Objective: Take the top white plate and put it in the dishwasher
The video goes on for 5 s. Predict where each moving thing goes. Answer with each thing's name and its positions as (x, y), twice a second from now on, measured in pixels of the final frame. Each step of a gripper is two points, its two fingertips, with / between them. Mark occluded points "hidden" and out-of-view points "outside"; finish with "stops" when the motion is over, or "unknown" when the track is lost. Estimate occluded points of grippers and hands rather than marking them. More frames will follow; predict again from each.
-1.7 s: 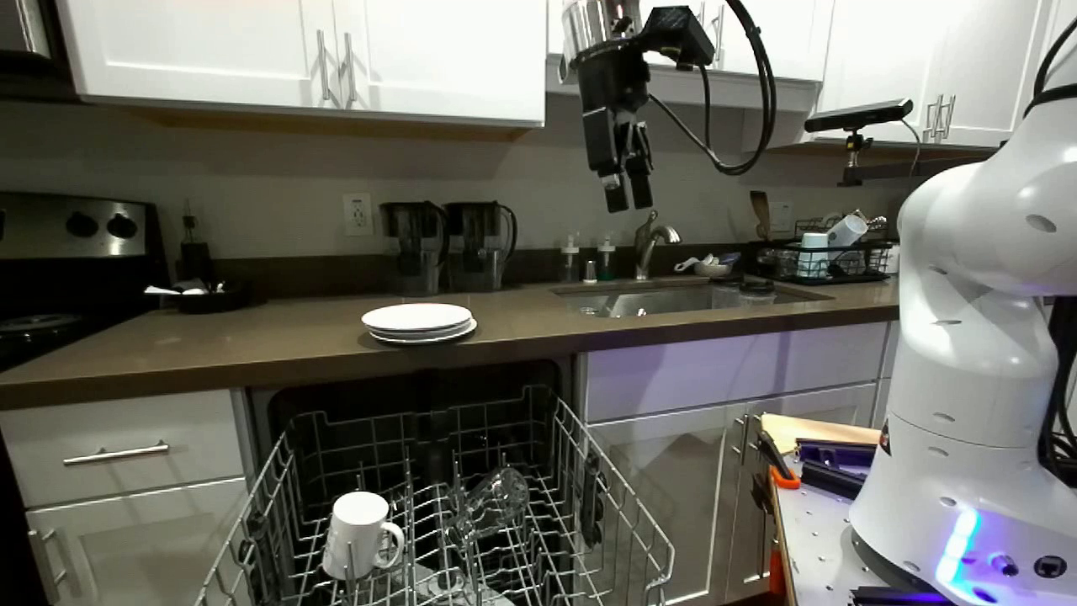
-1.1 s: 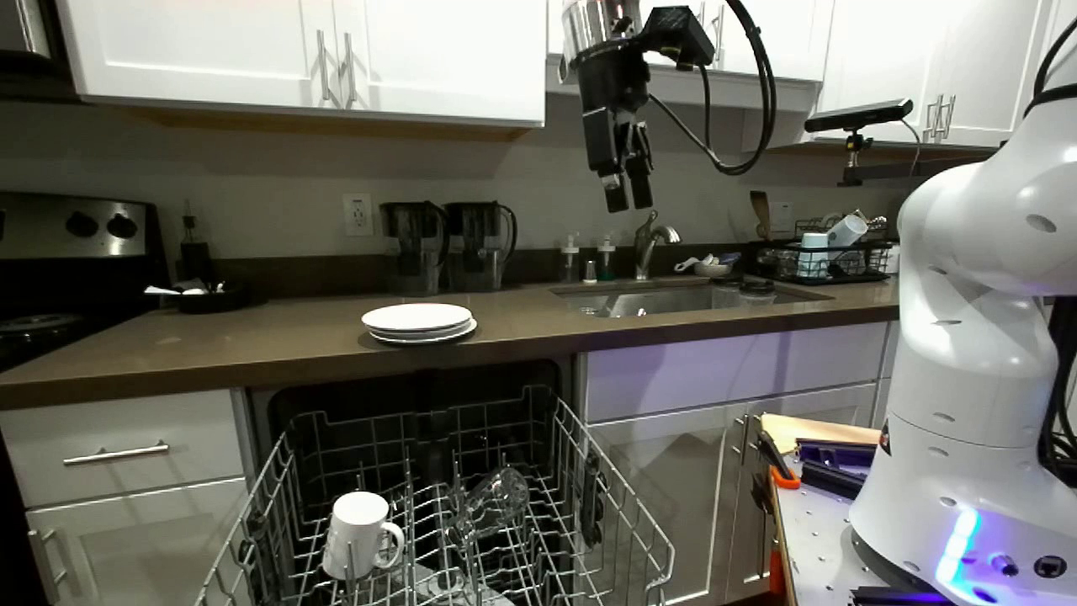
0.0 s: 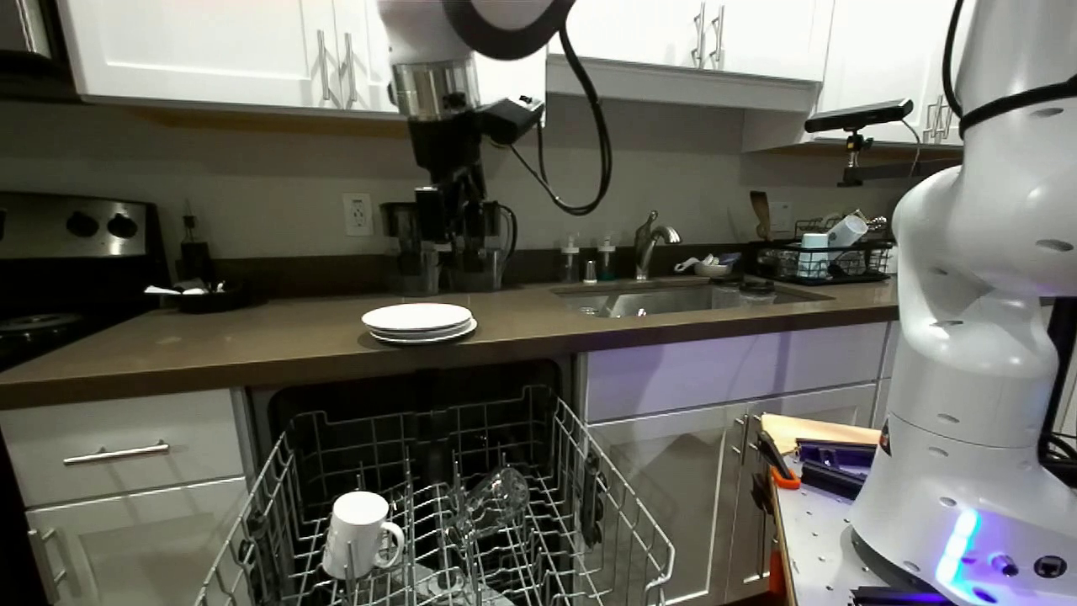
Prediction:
gripper: (478, 237)/(454, 265) (410, 260)/(390, 301) (411, 281)/(393, 322) (416, 294)/(400, 330) (414, 310)/(401, 340) (409, 317)/(399, 339) (389, 306)/(365, 345) (392, 299)/(369, 340) (400, 305)/(384, 337) (398, 316)/(392, 328) (402, 319)/(396, 330)

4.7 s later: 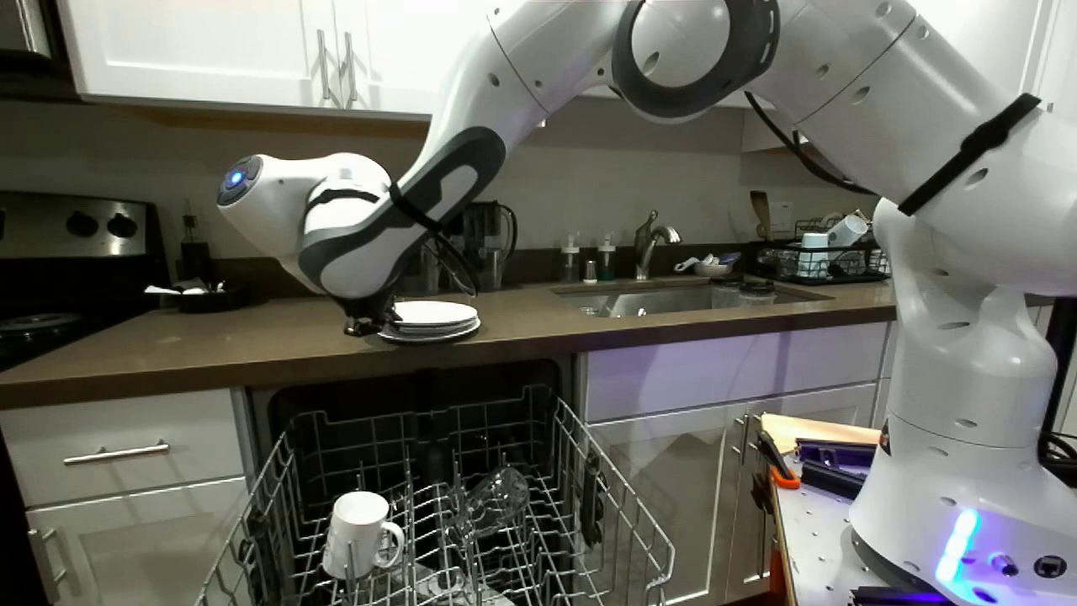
white plate: (424, 313) (425, 314) (423, 313) (417, 315) (414, 315) (411, 315) (405, 315) stops
gripper: (397, 321)/(395, 326) (402, 318)/(396, 330) (396, 320)/(394, 323) (387, 321)/(386, 325) (385, 316)/(383, 319) (381, 318)/(380, 320) (374, 316)/(373, 319) (373, 314)/(372, 317) (369, 317)/(368, 320) stops

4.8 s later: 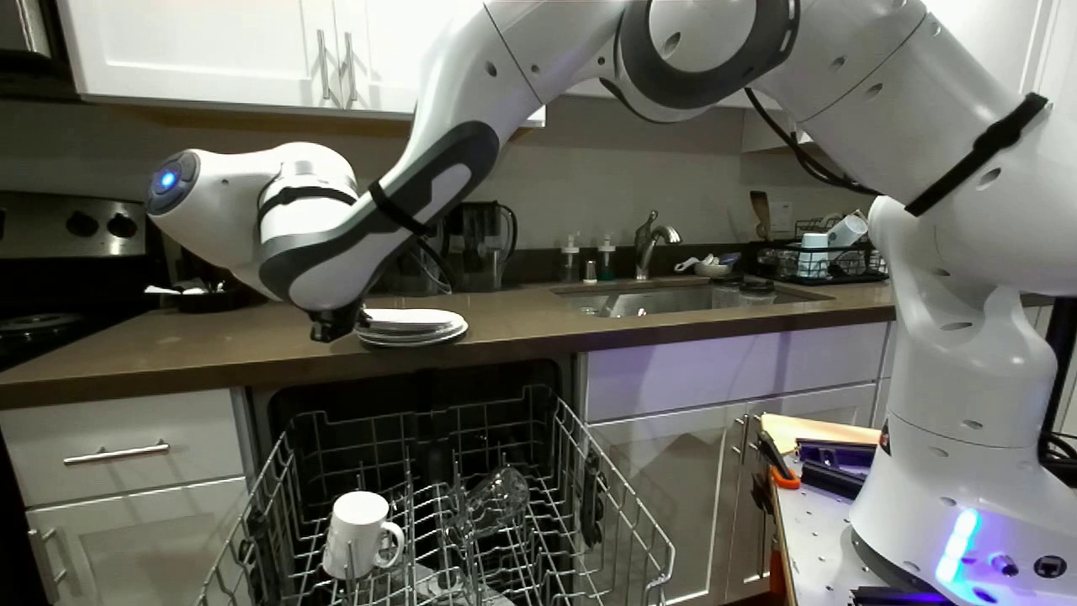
white plate: (401, 316) (405, 319) (404, 319) (402, 319) (401, 318) (401, 308) (406, 297) (422, 288) (454, 296) (494, 330) (521, 376)
gripper: (366, 320)/(365, 323) (368, 324)/(362, 339) (376, 313)/(364, 344) (373, 324)/(370, 331) (369, 322)/(368, 325) (367, 319)/(366, 322) (375, 300)/(374, 303) (386, 292)/(385, 296) (417, 298)/(416, 302) (472, 328)/(471, 333) (501, 369)/(501, 373)

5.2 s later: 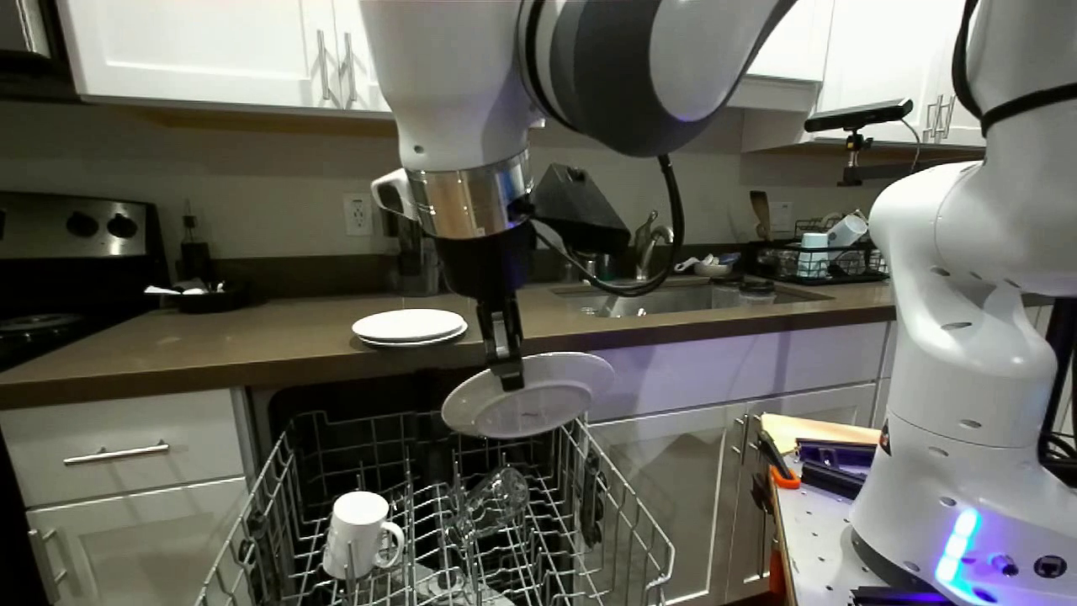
white plate: (528, 396) (534, 431) (540, 466) (538, 497) (533, 520) (531, 538) (533, 552) (537, 564) (543, 575) (544, 591) (540, 602)
gripper: (511, 379)/(512, 383) (528, 398)/(529, 401) (519, 438)/(520, 441) (515, 472)/(515, 475) (507, 496)/(507, 499) (501, 516)/(502, 519) (503, 528)/(503, 531) (503, 539)/(503, 542) (509, 549)/(509, 552) (510, 566)/(510, 569) (502, 580)/(502, 584)

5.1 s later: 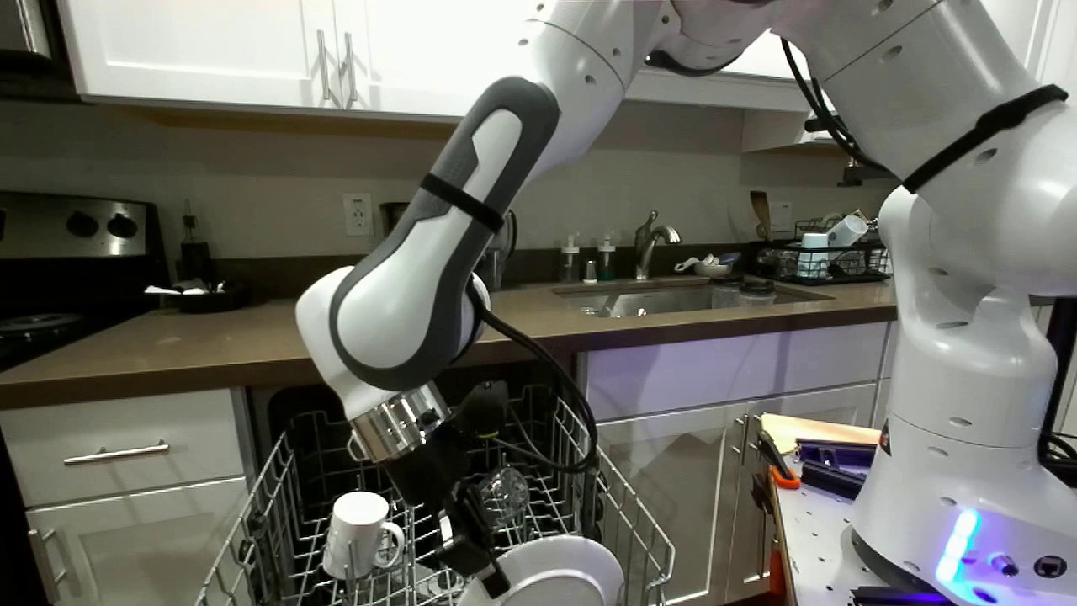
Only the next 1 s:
gripper: (502, 584)/(502, 588) (512, 596)/outside (511, 544)/(510, 584)

